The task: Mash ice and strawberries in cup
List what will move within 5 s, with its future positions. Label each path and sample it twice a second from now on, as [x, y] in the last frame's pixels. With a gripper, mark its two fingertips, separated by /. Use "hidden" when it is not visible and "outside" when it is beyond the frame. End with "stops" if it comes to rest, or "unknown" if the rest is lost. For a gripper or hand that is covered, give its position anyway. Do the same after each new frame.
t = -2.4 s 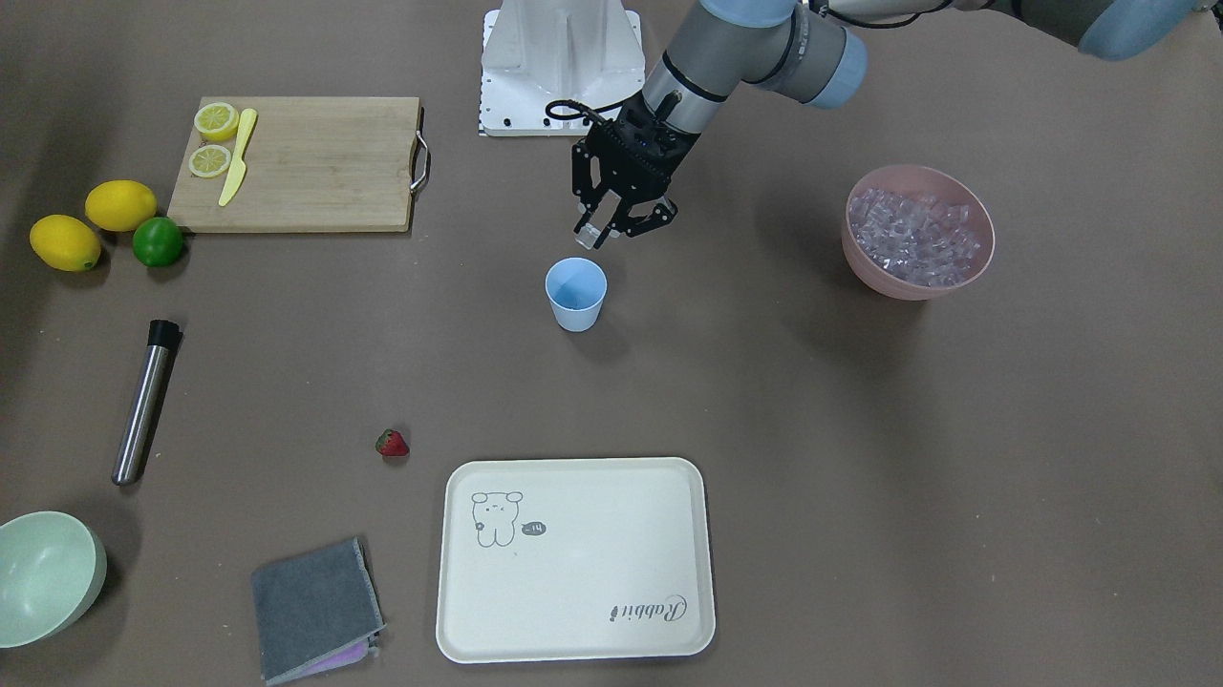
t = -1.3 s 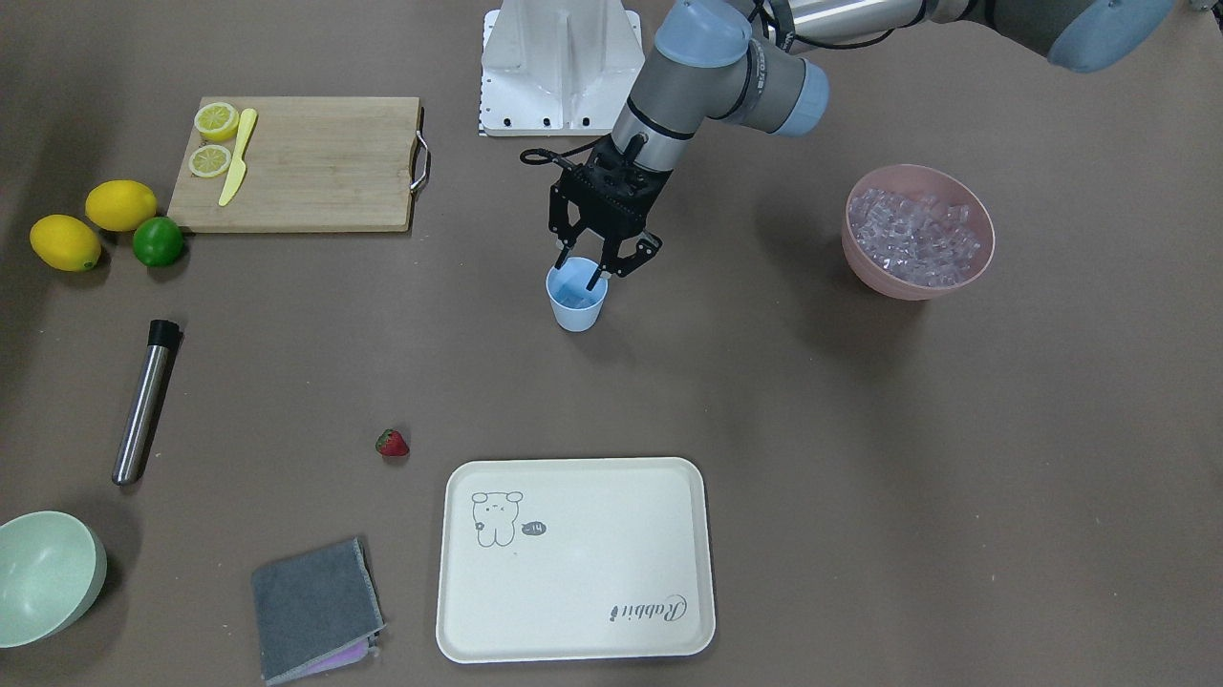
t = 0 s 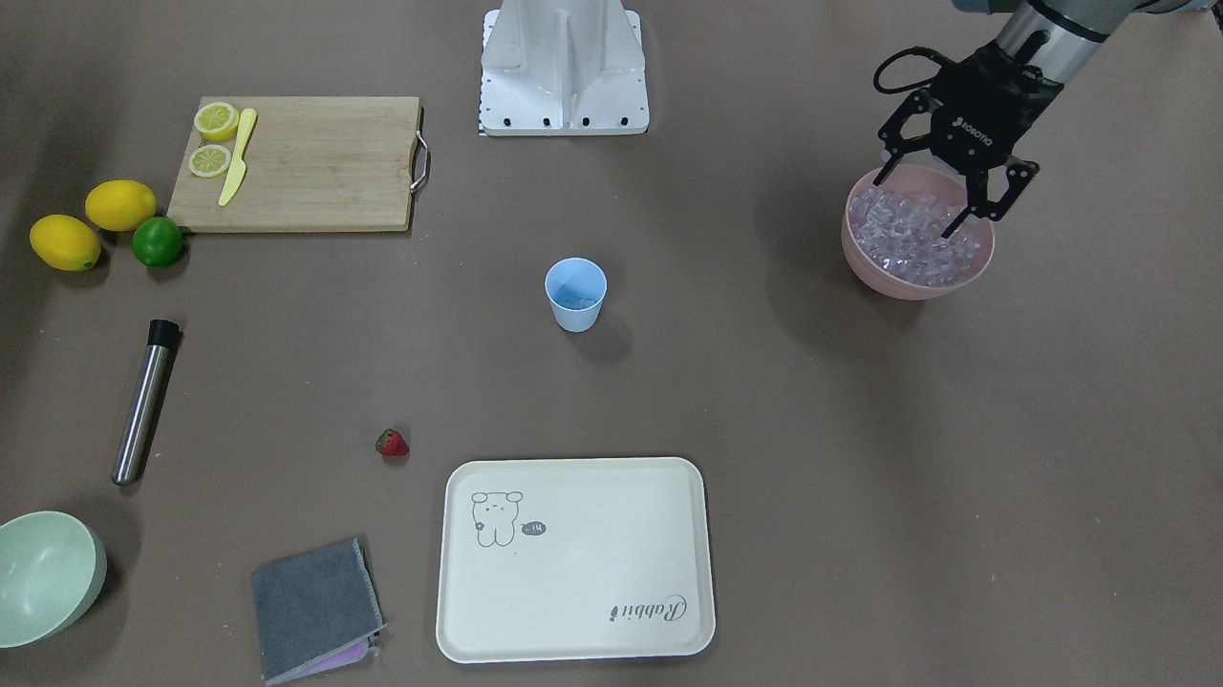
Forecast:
robot's left gripper: [944, 235]/[883, 187] [993, 233]/[938, 189] [1002, 225]/[949, 182] [993, 227]/[948, 186] [989, 229]/[948, 189] [985, 231]/[947, 194] [983, 230]/[946, 193] [981, 230]/[944, 193] [978, 230]/[942, 193] [973, 230]/[940, 195] [967, 228]/[942, 201]

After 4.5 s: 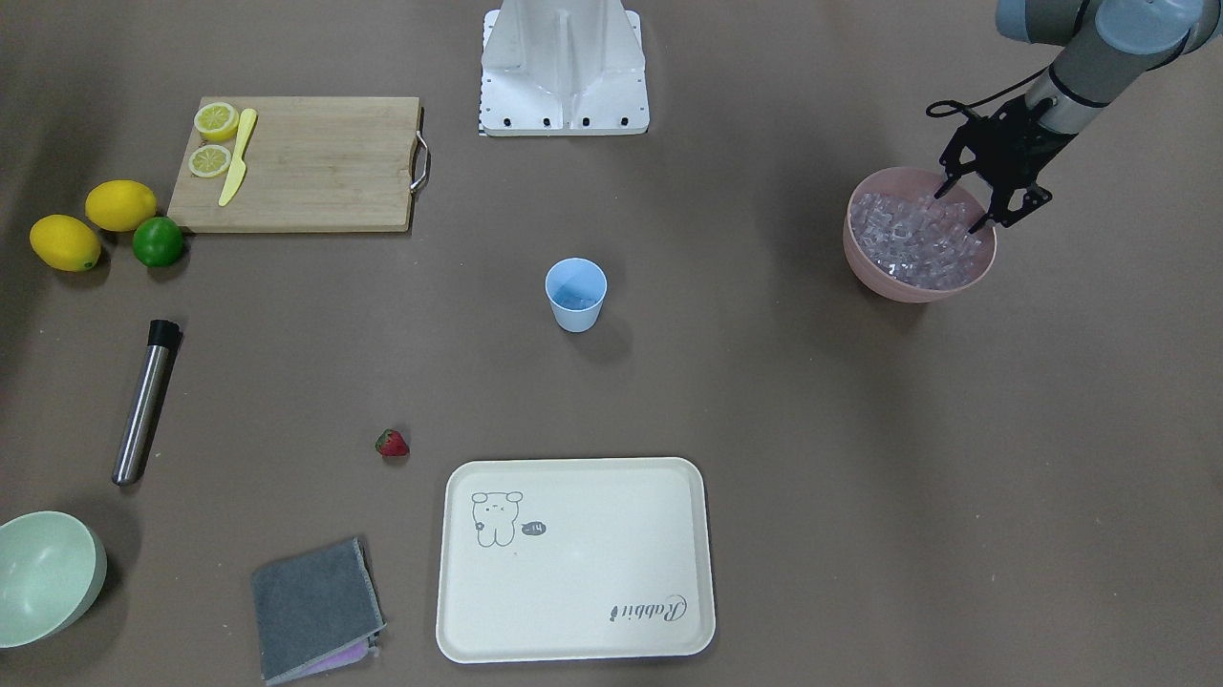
clear ice cube: [950, 218] [950, 218] [948, 217] [944, 215] [917, 222] [845, 247] [772, 273] [680, 272] [575, 246] [573, 268] [572, 291]
robot's left gripper: [973, 230]/[940, 196] [967, 228]/[942, 201] [962, 228]/[941, 206] [950, 226]/[937, 212] [947, 219]/[934, 205] [883, 250]/[868, 234] [767, 294]/[749, 278] [635, 270]/[617, 256] [579, 256]/[561, 243] [591, 281]/[573, 269] [588, 284]/[568, 271]

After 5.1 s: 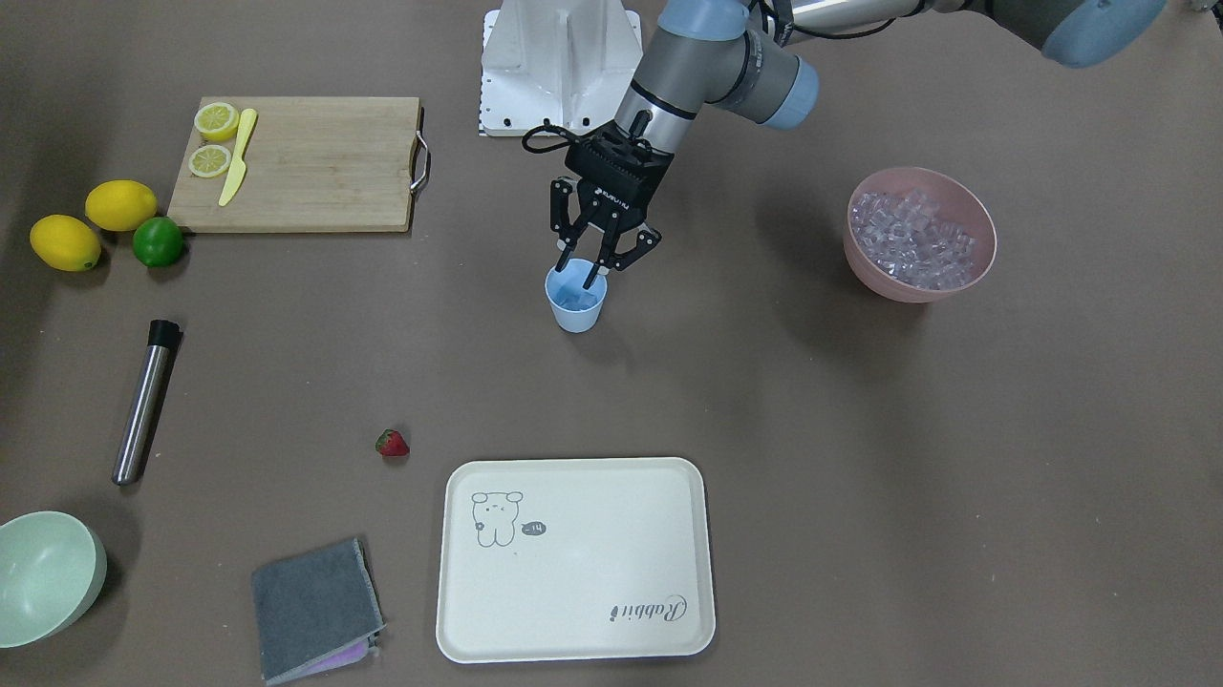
red strawberry: [392, 443] [392, 443] [392, 443] [392, 443] [392, 443] [392, 443] [392, 443] [392, 443] [392, 444] [404, 435] [462, 387]
robot's left gripper: [585, 283]/[564, 270] [614, 287]/[554, 251] [761, 318]/[685, 293] [987, 363]/[892, 353] [1050, 377]/[952, 370] [1063, 380]/[963, 374] [1071, 383]/[970, 378] [1074, 384]/[972, 379] [1074, 380]/[972, 375] [1082, 381]/[979, 376] [1111, 380]/[1009, 379]
robot's right gripper: outside outside outside [154, 353]/[58, 374] [318, 382]/[233, 405] [377, 416]/[300, 442] [430, 437]/[357, 460] [425, 437]/[355, 460] [410, 441]/[378, 451] [415, 447]/[389, 456] [483, 378]/[455, 388]

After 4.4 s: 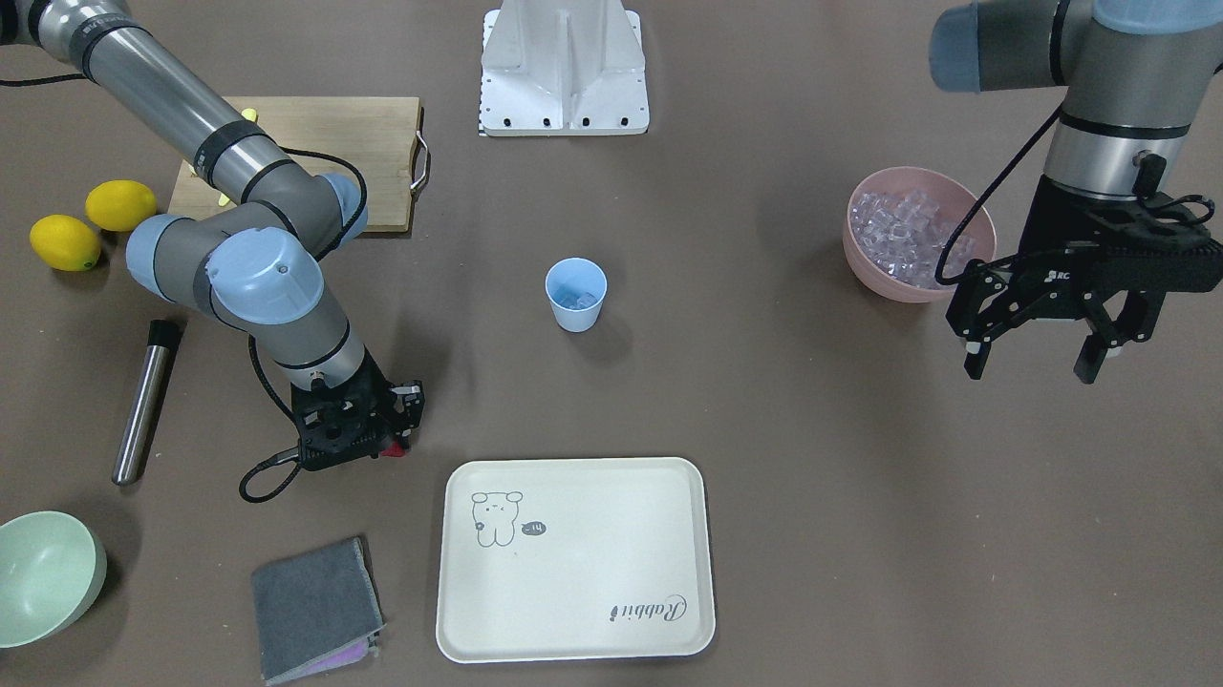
red strawberry: [392, 445] [450, 397] [508, 349] [566, 301] [574, 299] [575, 303] [571, 301] stops
robot's left gripper: [1078, 380]/[976, 375] [1107, 381]/[1004, 380] [1125, 377]/[1027, 380] [1132, 375]/[1035, 380] [1136, 375]/[1040, 380] [1145, 375]/[1048, 381] [1195, 371]/[1093, 376] outside/[1164, 356] outside/[1210, 333] outside/[1220, 330] outside/[1220, 333]
robot's right gripper: [410, 448]/[384, 456] [465, 396]/[436, 407] [554, 322]/[528, 333] [588, 294]/[564, 305] [595, 285]/[571, 296] [599, 276]/[544, 298] [541, 283]/[464, 304] [389, 339]/[304, 355] [225, 384]/[141, 388] [168, 440]/[91, 439] [153, 454]/[78, 452]

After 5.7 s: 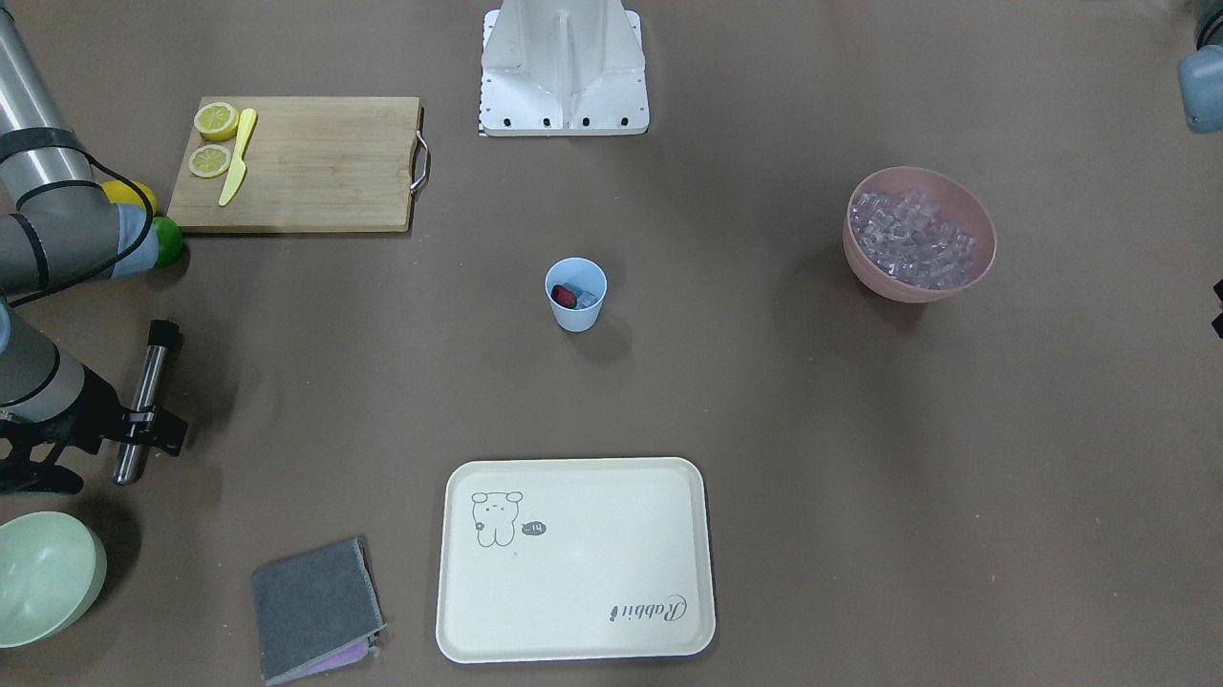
steel muddler with black tip: [145, 403] [145, 403] [146, 403] [150, 403] [154, 403] [157, 403] [157, 403] [157, 403] [150, 400] [130, 394] [200, 339]
robot's right gripper: [181, 451]/[107, 451] [174, 447]/[114, 447] [155, 457]/[129, 458] [140, 470]/[139, 470] [158, 464]/[143, 465] [168, 459]/[122, 461] [172, 454]/[120, 455] [172, 452]/[139, 453] [165, 457]/[142, 458] [133, 462]/[106, 466] [180, 382]/[149, 395]

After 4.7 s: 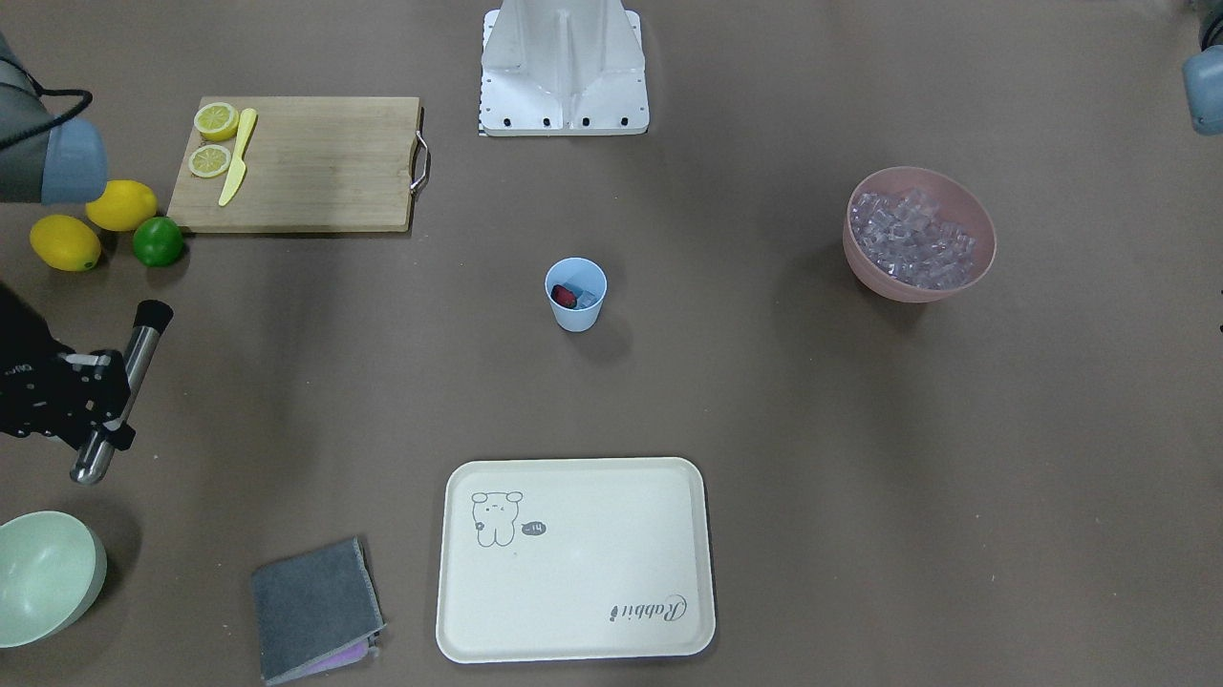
steel muddler with black tip: [122, 391] [244, 310] [439, 227] [513, 211] [538, 221] [564, 231] [572, 245] [571, 263] [570, 278] stops
robot's right gripper: [135, 442]/[106, 449] [248, 349]/[218, 365] [471, 256]/[447, 277] [545, 191]/[524, 213] [538, 201]/[516, 222] [583, 225]/[563, 244] [594, 229]/[573, 249] [589, 258]/[568, 277] [594, 270]/[573, 288] stops

